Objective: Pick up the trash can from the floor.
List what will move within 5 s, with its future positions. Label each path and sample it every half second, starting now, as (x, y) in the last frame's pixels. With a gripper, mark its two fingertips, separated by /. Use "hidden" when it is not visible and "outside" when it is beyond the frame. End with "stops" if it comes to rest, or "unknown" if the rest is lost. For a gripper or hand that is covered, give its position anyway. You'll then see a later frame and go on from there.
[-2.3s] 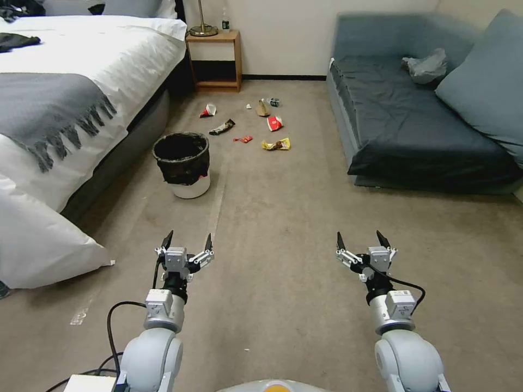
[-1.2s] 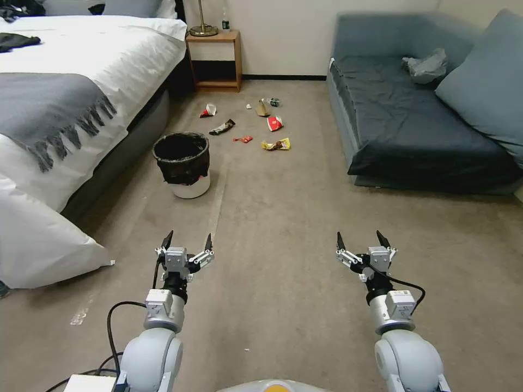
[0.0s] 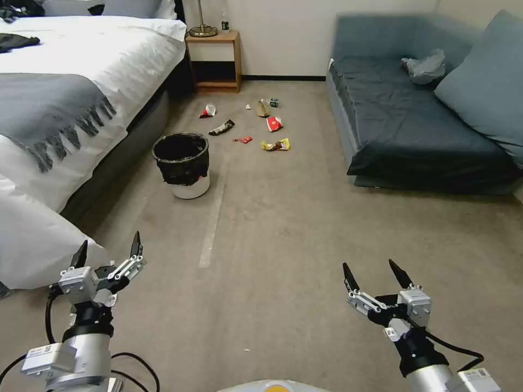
white trash can with black liner: (183, 165) (183, 165) (191, 163) (212, 161) (222, 159) (222, 159) (222, 160) (221, 165) (220, 173) (218, 182) (215, 193)
robot's left gripper: (84, 241)/(136, 231) (84, 245)/(135, 233) (84, 245)/(135, 233) (85, 246)/(135, 234) (87, 243)/(137, 232) (93, 244)/(142, 234) stops
robot's right gripper: (391, 261)/(347, 264) (390, 250)/(349, 252) (389, 250)/(348, 251) (390, 249)/(349, 251) (390, 248)/(348, 250) (383, 249)/(342, 253) (384, 249)/(343, 254) (382, 250)/(342, 255) (382, 251)/(341, 256) stops

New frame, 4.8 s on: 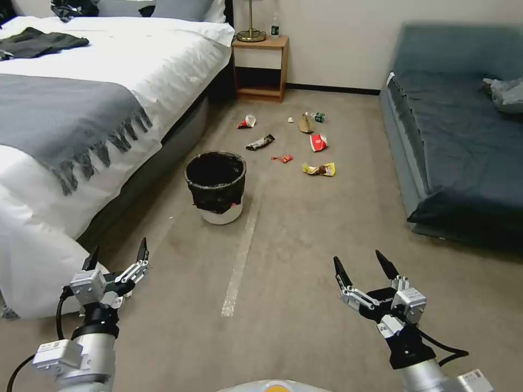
white trash can with black liner: (217, 187) (212, 201) (208, 216) (204, 232) (200, 247) stops
robot's left gripper: (96, 246)/(144, 237) (96, 245)/(143, 235) (95, 245)/(143, 235) (95, 244)/(143, 235) (94, 243)/(142, 234) (92, 240)/(139, 230) (98, 223)/(135, 205) (118, 241)/(150, 225) (144, 242)/(172, 228) (158, 250)/(181, 237) (164, 251)/(172, 246)

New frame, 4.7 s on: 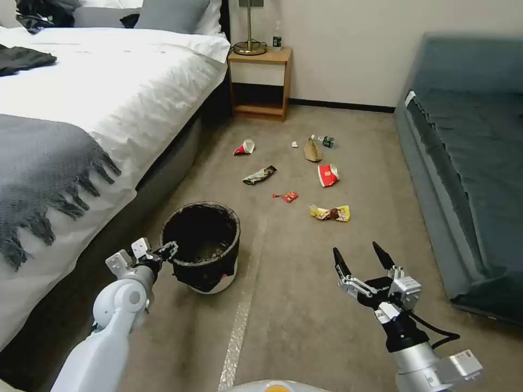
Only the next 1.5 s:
white trash can with black liner: (202, 247) (198, 249) (194, 250) (193, 232)
robot's left gripper: (161, 251)/(177, 241) (165, 250)/(168, 248) (158, 248)/(159, 247) (151, 226)/(152, 226)

